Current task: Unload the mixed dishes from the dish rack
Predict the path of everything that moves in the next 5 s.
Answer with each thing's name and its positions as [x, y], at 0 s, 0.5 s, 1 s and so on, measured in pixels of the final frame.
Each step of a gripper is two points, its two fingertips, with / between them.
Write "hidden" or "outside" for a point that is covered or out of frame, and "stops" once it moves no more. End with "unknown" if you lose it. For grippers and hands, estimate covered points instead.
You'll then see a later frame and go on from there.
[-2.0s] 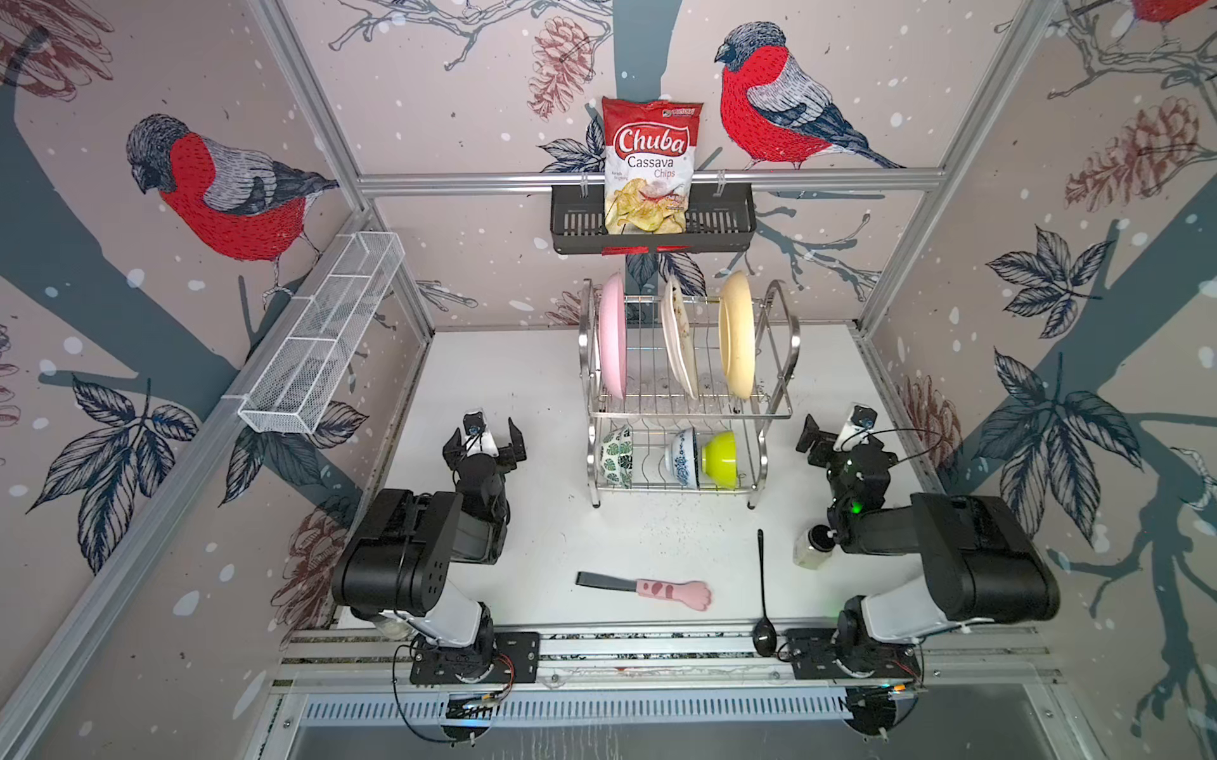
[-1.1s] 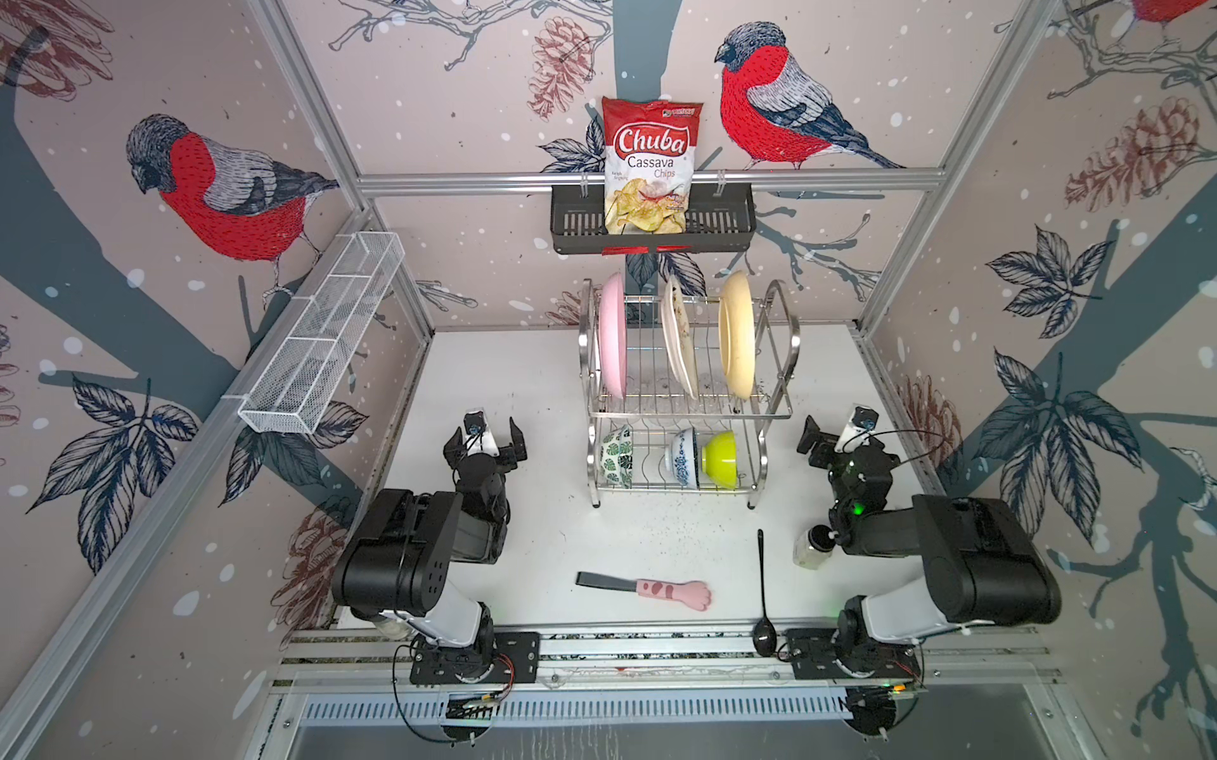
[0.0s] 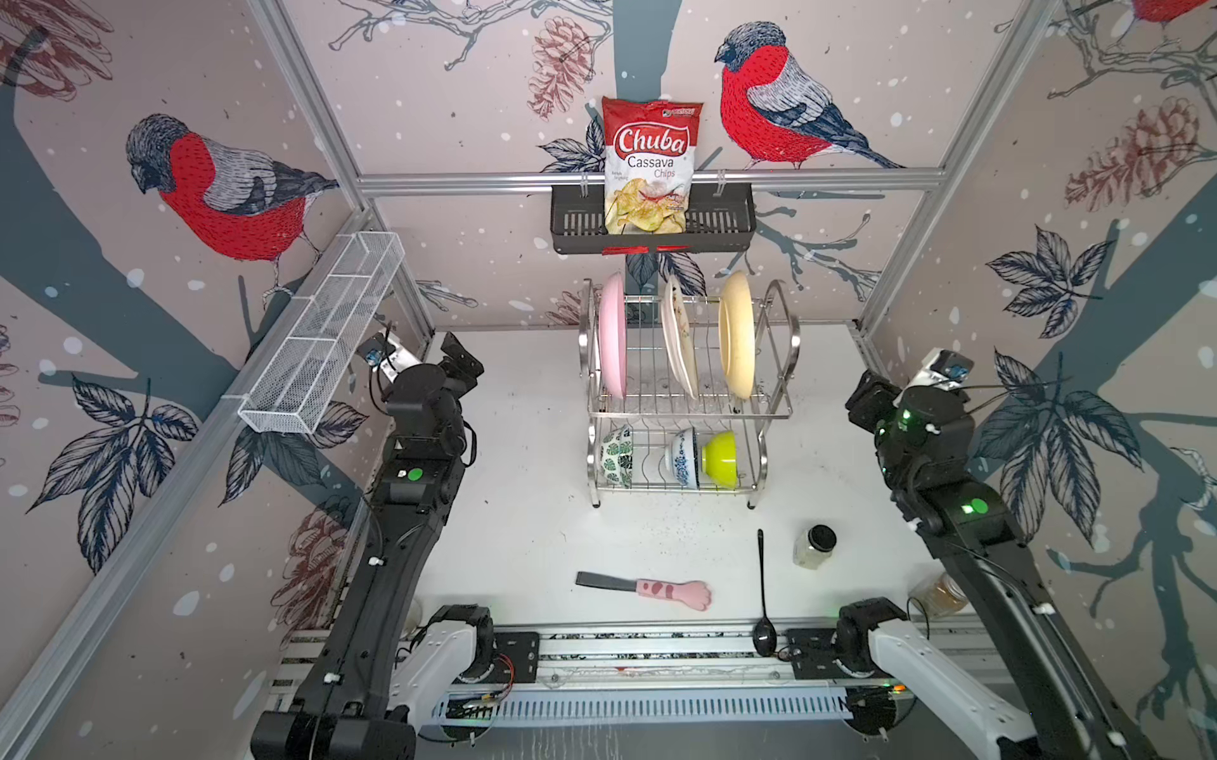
two-tier metal dish rack: [683, 391] [683, 391] [683, 391] [682, 391] [679, 390] [675, 372] [675, 350] [671, 336] stops
yellow plate: [738, 336] [738, 336] [738, 336] [737, 336] [733, 335] [726, 317] [724, 293] [715, 275] stops
white floral plate: [677, 336] [677, 336] [677, 336] [677, 336] [675, 335] [671, 317] [671, 294] [666, 279] stops
pink plate: [612, 336] [612, 336] [612, 336] [612, 336] [611, 333] [610, 312] [612, 293] [607, 279] stops
lime green bowl: [721, 458] [721, 458] [721, 458] [720, 458] [717, 456] [711, 441] [711, 416] [705, 399] stops
blue and white bowl: [683, 458] [683, 458] [683, 458] [682, 457] [681, 454] [677, 437] [677, 414] [673, 399] stops
green leaf-patterned bowl: [616, 456] [616, 456] [616, 456] [616, 455] [614, 453] [612, 435] [614, 412] [612, 399] stops
robot's left gripper: [409, 367]/[450, 336] [438, 319]/[481, 302] [513, 309]/[549, 302] [570, 326]/[600, 325] [589, 329]/[598, 328] [590, 307]/[598, 307] [592, 287]/[599, 286] [587, 275]/[594, 274] [577, 276]/[592, 274] [535, 286]/[571, 283] [517, 283]/[572, 281]
robot's right gripper: [865, 373]/[900, 391] [881, 330]/[898, 336] [809, 316]/[829, 320] [776, 328]/[794, 330] [766, 332]/[777, 333] [756, 315]/[764, 316] [755, 289]/[762, 290] [742, 271]/[749, 272] [742, 268]/[770, 275] [750, 263]/[782, 266] [723, 266]/[744, 266]

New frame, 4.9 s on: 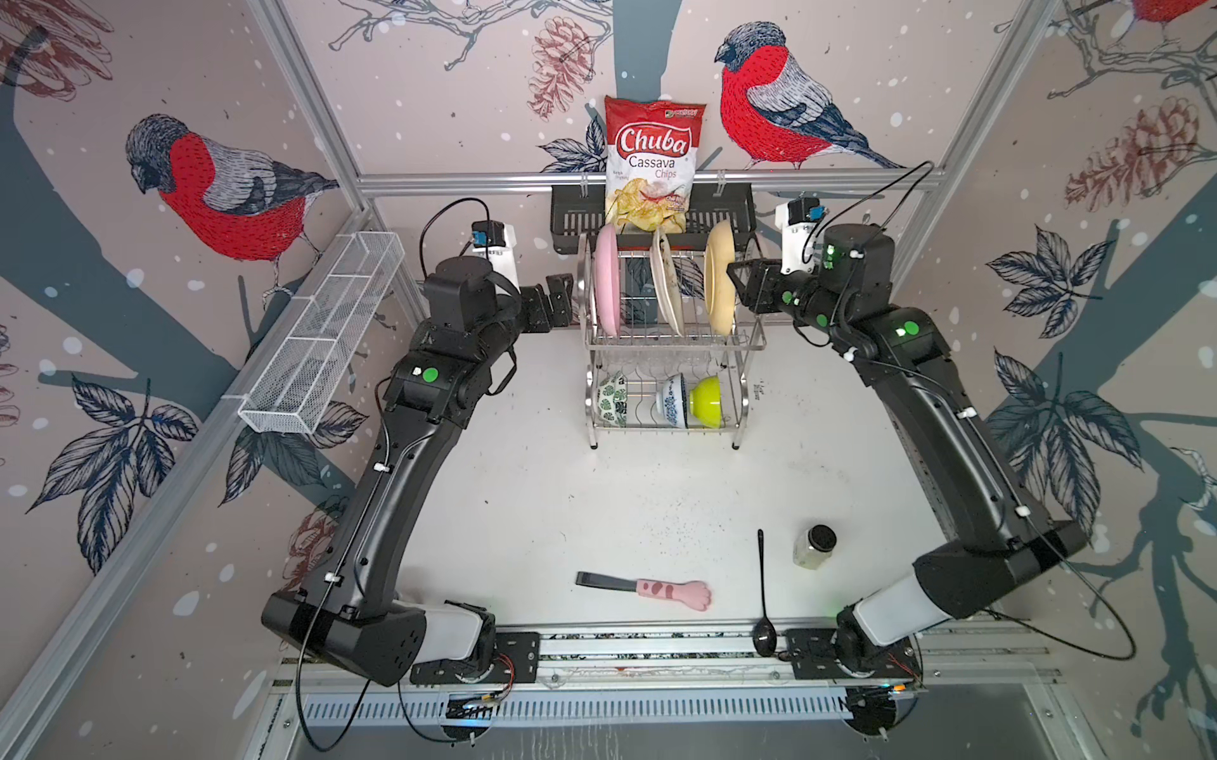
yellow plate: [721, 277] [722, 277] [723, 277] [722, 275] [724, 264] [730, 255] [704, 291] [660, 362] [646, 425] [627, 461] [613, 457]
robot's left gripper: [516, 281]/[571, 278] [526, 287]/[578, 285] [531, 291]/[582, 290] [533, 293]/[583, 292] [533, 294]/[583, 292] [528, 292]/[579, 290] [492, 294]/[543, 279] [481, 296]/[530, 275] [491, 342]/[539, 319] [516, 398]/[562, 381] [544, 450]/[579, 440]
robot's right gripper: [727, 268]/[749, 268] [714, 256]/[728, 256] [712, 262]/[718, 262] [712, 260]/[717, 261] [718, 250]/[723, 251] [732, 231]/[737, 232] [686, 299]/[692, 295] [649, 405]/[656, 398] [641, 466]/[647, 459] [598, 519]/[600, 512] [591, 505]/[593, 498]

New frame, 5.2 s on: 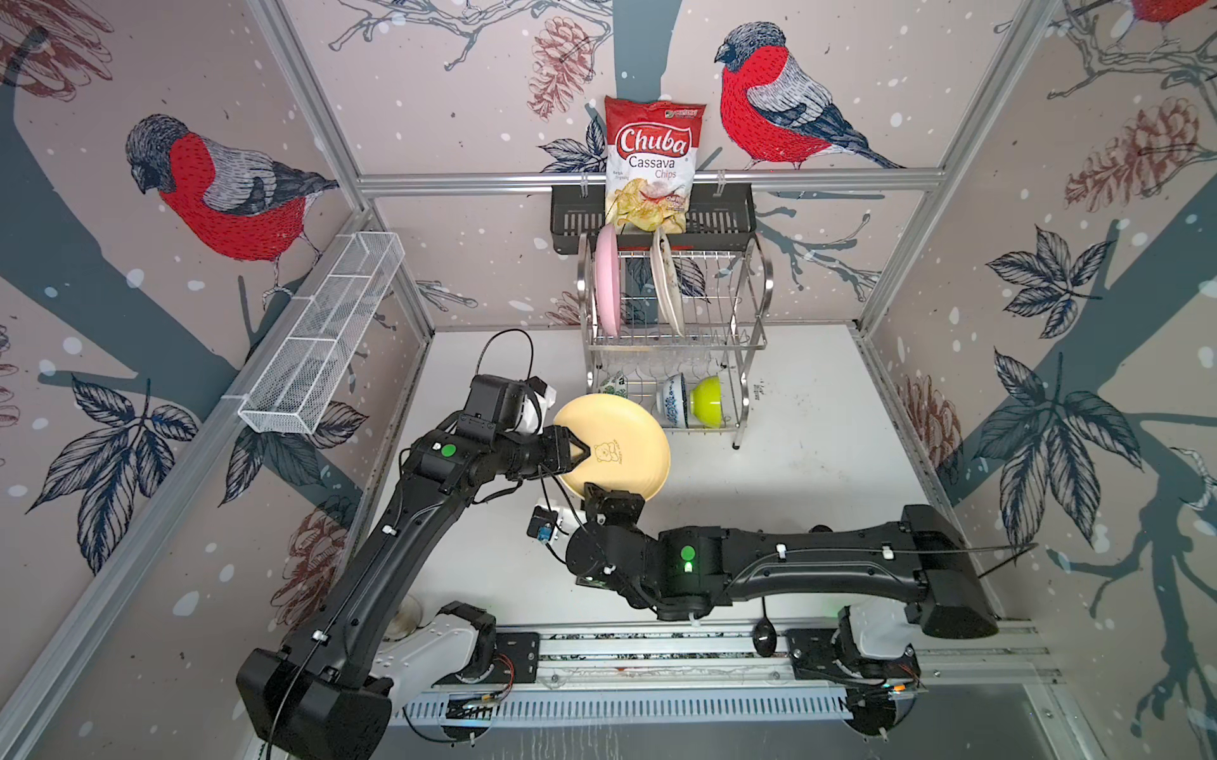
yellow plate: [610, 448] [617, 436] [625, 432] [627, 435] [623, 433] [616, 430] [616, 433] [618, 432] [626, 462] [643, 497] [655, 503]
robot's left gripper: [569, 456]/[589, 452] [584, 436]/[590, 433] [592, 430]/[598, 428] [595, 430]/[600, 428] [596, 427]/[601, 425] [586, 424]/[592, 422] [586, 428]/[591, 426] [586, 427]/[591, 425] [569, 424]/[598, 414] [545, 411]/[581, 399] [541, 410]/[578, 397]
robot's right gripper: [586, 493]/[588, 486] [580, 485]/[588, 469] [583, 483]/[603, 445] [662, 414]/[668, 408] [668, 424]/[672, 423] [690, 409]/[706, 406] [652, 427]/[664, 424] [655, 424]/[656, 424] [669, 446]/[671, 446] [684, 488]/[687, 488] [693, 499]/[696, 500]

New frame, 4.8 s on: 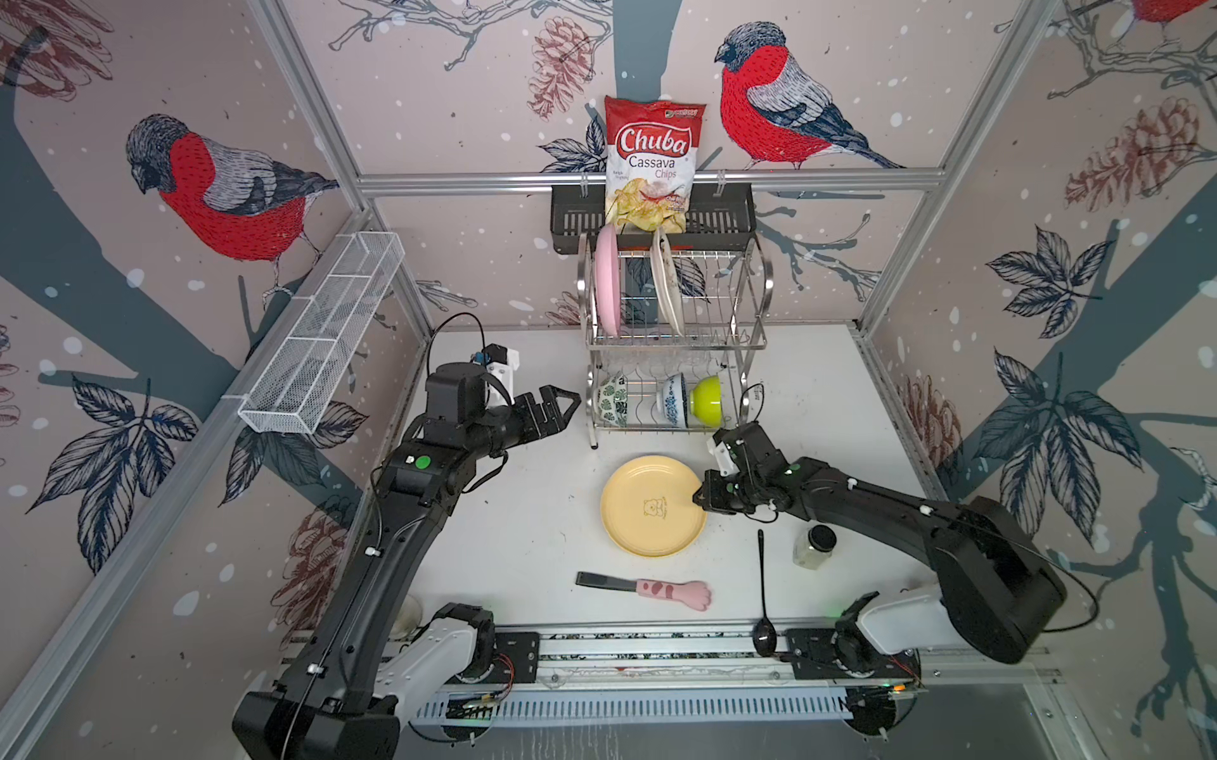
robot's left gripper: [541, 412]/[579, 398] [542, 410]/[579, 397] [541, 411]/[579, 397] [538, 408]/[575, 395] [528, 406]/[567, 392] [529, 373]/[568, 361] [539, 347]/[576, 336] [554, 341]/[585, 331] [565, 336]/[593, 327] stops
robot's right gripper: [693, 500]/[696, 500] [696, 498]/[699, 499] [696, 492]/[708, 495] [717, 462]/[735, 466] [707, 437]/[729, 432] [659, 343]/[702, 331] [643, 279]/[685, 271] [645, 281]/[679, 274] [648, 288]/[665, 284] [660, 286]/[668, 285] [668, 279]/[676, 278]

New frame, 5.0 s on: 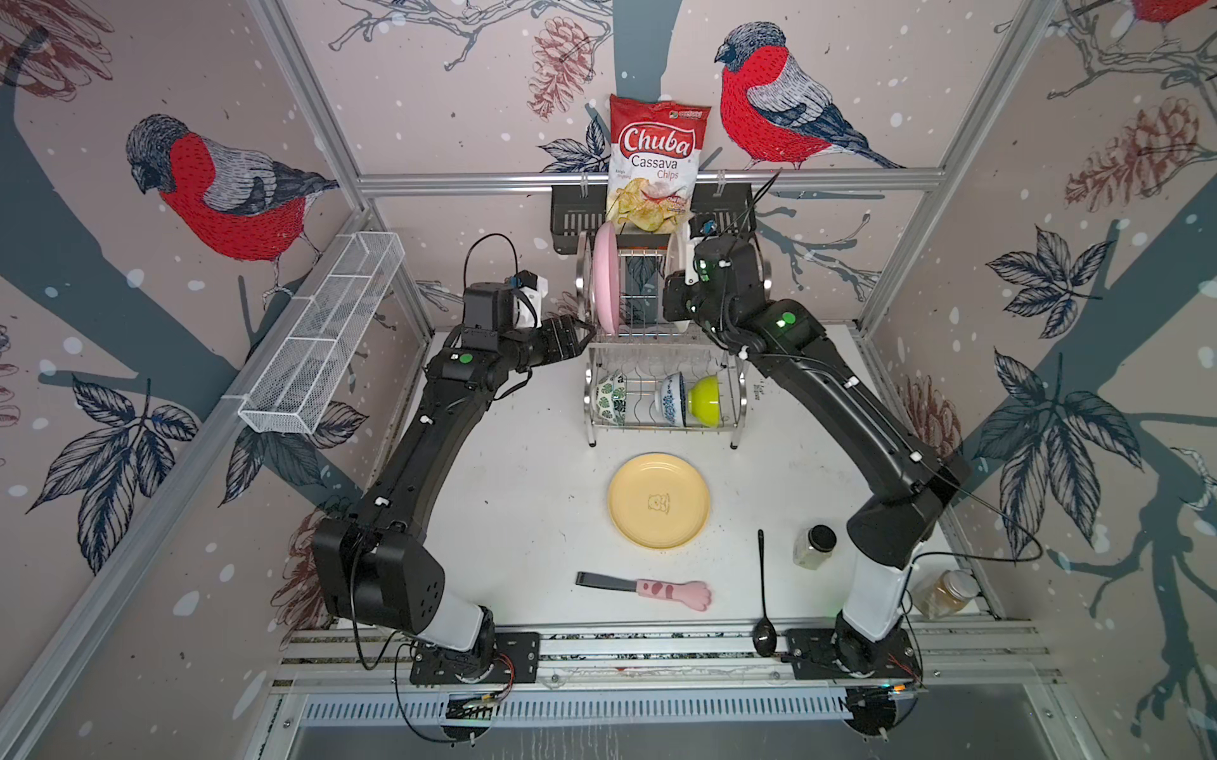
white floral plate: [681, 268] [700, 255] [646, 376] [632, 414] [629, 424] [635, 416] [641, 409] [641, 405] [641, 422] [643, 431] [648, 433]
robot's left gripper: [567, 338]/[594, 330] [557, 329]/[589, 321] [529, 320]/[570, 309] [536, 369]/[576, 357] [580, 407]/[609, 398] [605, 410]/[609, 408] [609, 401]/[615, 398] [614, 387]/[620, 385] [616, 401]/[622, 400] [618, 410]/[622, 409] [622, 413]/[626, 412]
robot's right gripper: [668, 279]/[676, 278] [686, 273]/[695, 271] [649, 405]/[658, 398] [625, 461]/[632, 454] [623, 451]/[628, 444] [628, 442]/[631, 435] [619, 444]/[642, 413] [633, 404]/[671, 371] [687, 392]/[711, 390] [676, 417]/[690, 418] [690, 427]/[691, 427]

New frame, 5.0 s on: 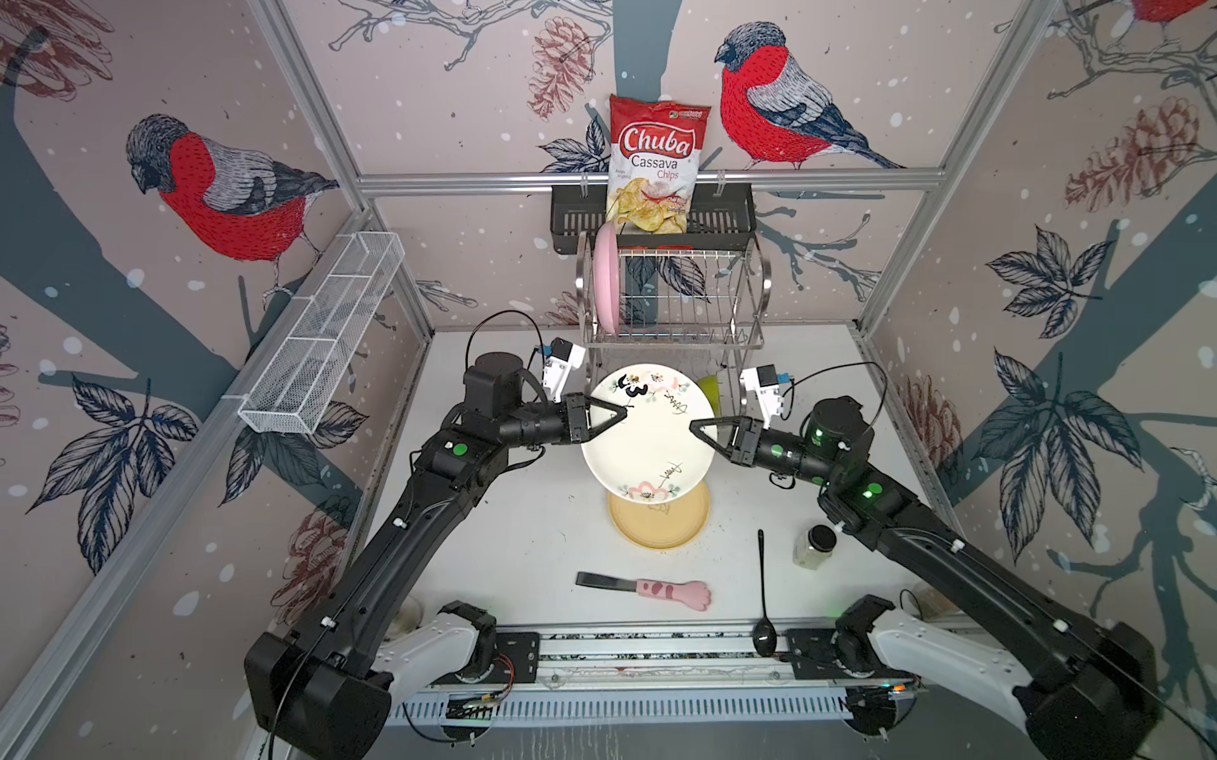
white floral plate: [648, 433] [662, 462] [675, 487] [665, 491] [656, 496] stops
robot's left gripper: [622, 413]/[626, 412] [613, 436]/[635, 431] [596, 425]/[625, 423] [592, 425]/[623, 423] [590, 428]/[621, 427] [590, 429]/[621, 427] [590, 430]/[621, 428] [590, 432]/[621, 429] [590, 433]/[621, 431] [570, 435]/[603, 430] [561, 370]/[597, 365]
robot's right gripper: [690, 427]/[691, 427] [697, 454]/[698, 455] [713, 483]/[715, 485] [700, 488]/[702, 489] [690, 491]/[692, 493] [688, 498]/[694, 502] [697, 494]/[712, 504] [711, 507]/[715, 510] [707, 489]/[712, 492] [717, 438]/[727, 440] [655, 378]/[676, 374]

